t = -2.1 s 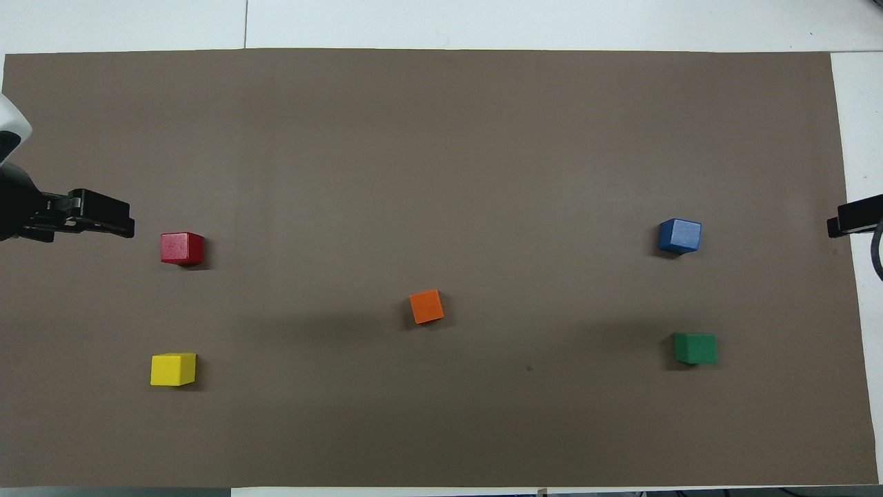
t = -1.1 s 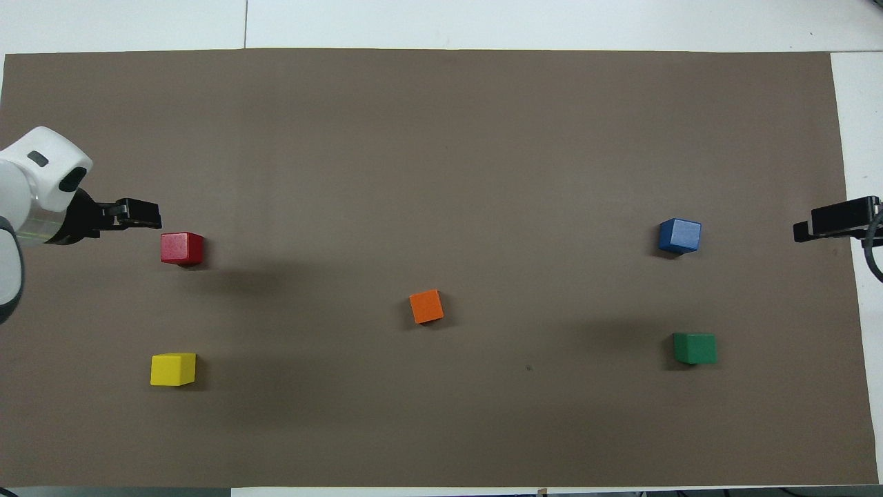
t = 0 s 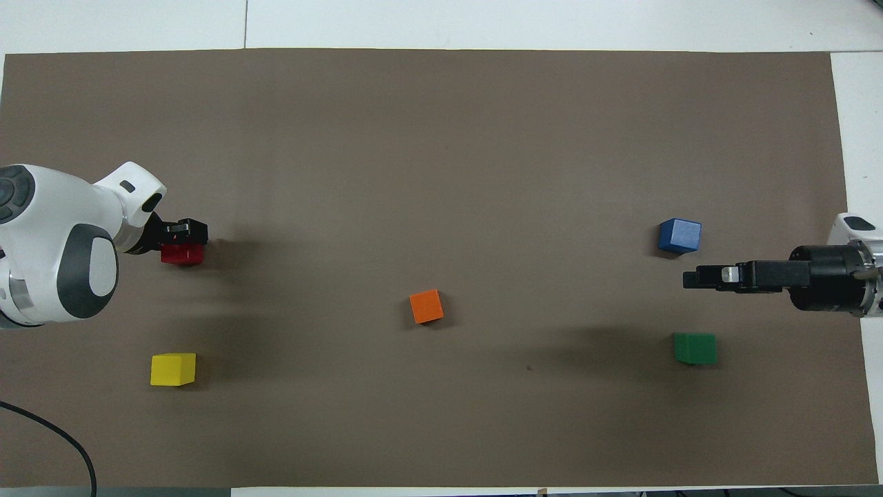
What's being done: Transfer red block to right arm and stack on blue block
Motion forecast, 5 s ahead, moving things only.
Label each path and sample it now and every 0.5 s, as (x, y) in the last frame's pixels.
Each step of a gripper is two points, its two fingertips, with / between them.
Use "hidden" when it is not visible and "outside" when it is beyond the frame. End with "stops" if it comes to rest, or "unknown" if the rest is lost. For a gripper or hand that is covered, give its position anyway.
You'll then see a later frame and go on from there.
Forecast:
red block: (182, 248) (180, 252) (208, 261) (269, 292) (362, 316) (395, 286) (414, 284) (433, 283) stops
robot's left gripper: (202, 235)/(158, 242) (194, 239)/(166, 244) (220, 236)/(193, 253) (283, 268)/(257, 297) (366, 291)/(352, 334) (390, 263)/(395, 309) (417, 261)/(429, 304) (426, 263)/(439, 305) (422, 272)/(433, 315) (422, 270)/(433, 313) (410, 265)/(425, 341)
robot's right gripper: (683, 279)/(695, 275) (621, 288)/(668, 279) (556, 275)/(618, 257) (530, 270)/(590, 250) (488, 267)/(542, 253) (450, 274)/(498, 269) (425, 273)/(474, 268) (413, 281)/(460, 270) (411, 279)/(440, 268) (410, 277)/(438, 266) (409, 272)/(438, 260)

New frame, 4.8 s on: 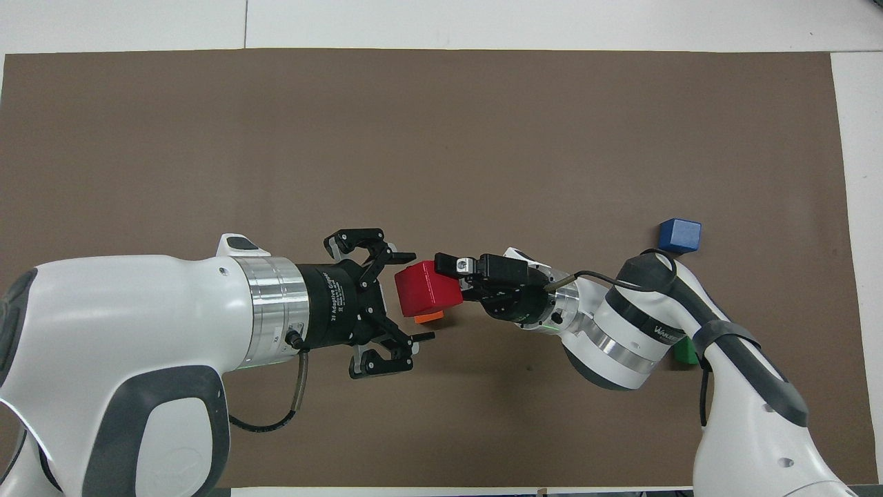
red block: (428, 289) (432, 278) (499, 277) (624, 297) (727, 289) (757, 261) (726, 243) (710, 241) (704, 238) (697, 234) (694, 233)
robot's left gripper: (413, 259)/(430, 329) (388, 265)/(398, 343) (316, 262)/(312, 336) (207, 236)/(192, 306) (143, 228)/(101, 289) (118, 230)/(49, 265) (117, 214)/(40, 231) (112, 241)/(35, 250) (131, 228)/(57, 234) (136, 229)/(63, 234) (142, 228)/(70, 234)
robot's right gripper: (409, 273)/(438, 262) (411, 267)/(435, 253) (479, 264)/(493, 247) (615, 284)/(604, 275) (748, 275)/(715, 275) (782, 241)/(742, 243) (735, 215)/(699, 220) (723, 220)/(689, 230) (718, 220)/(685, 224) (714, 220)/(682, 219) (713, 219)/(681, 217)

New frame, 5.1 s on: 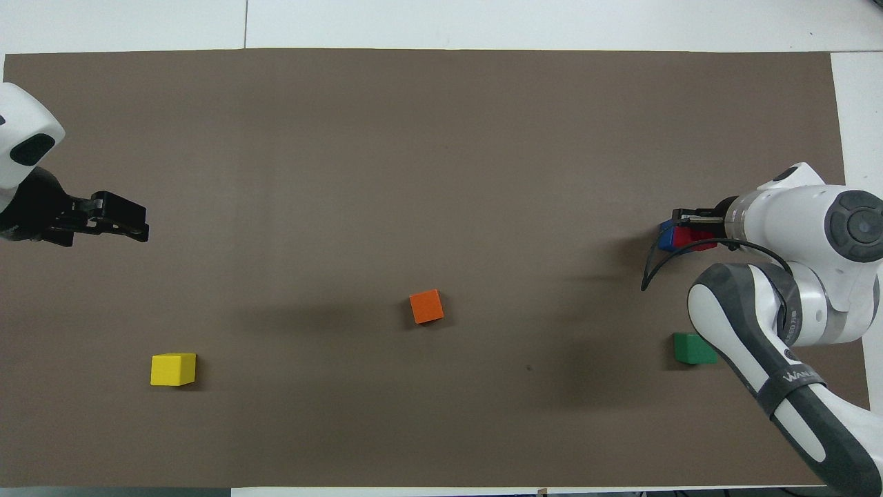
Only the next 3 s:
robot's right gripper: (713, 219)/(681, 217) (723, 221)/(674, 216) (741, 213)/(687, 207) (825, 186)/(756, 186) (878, 216)/(799, 215) (875, 242)/(798, 239) outside/(809, 228)

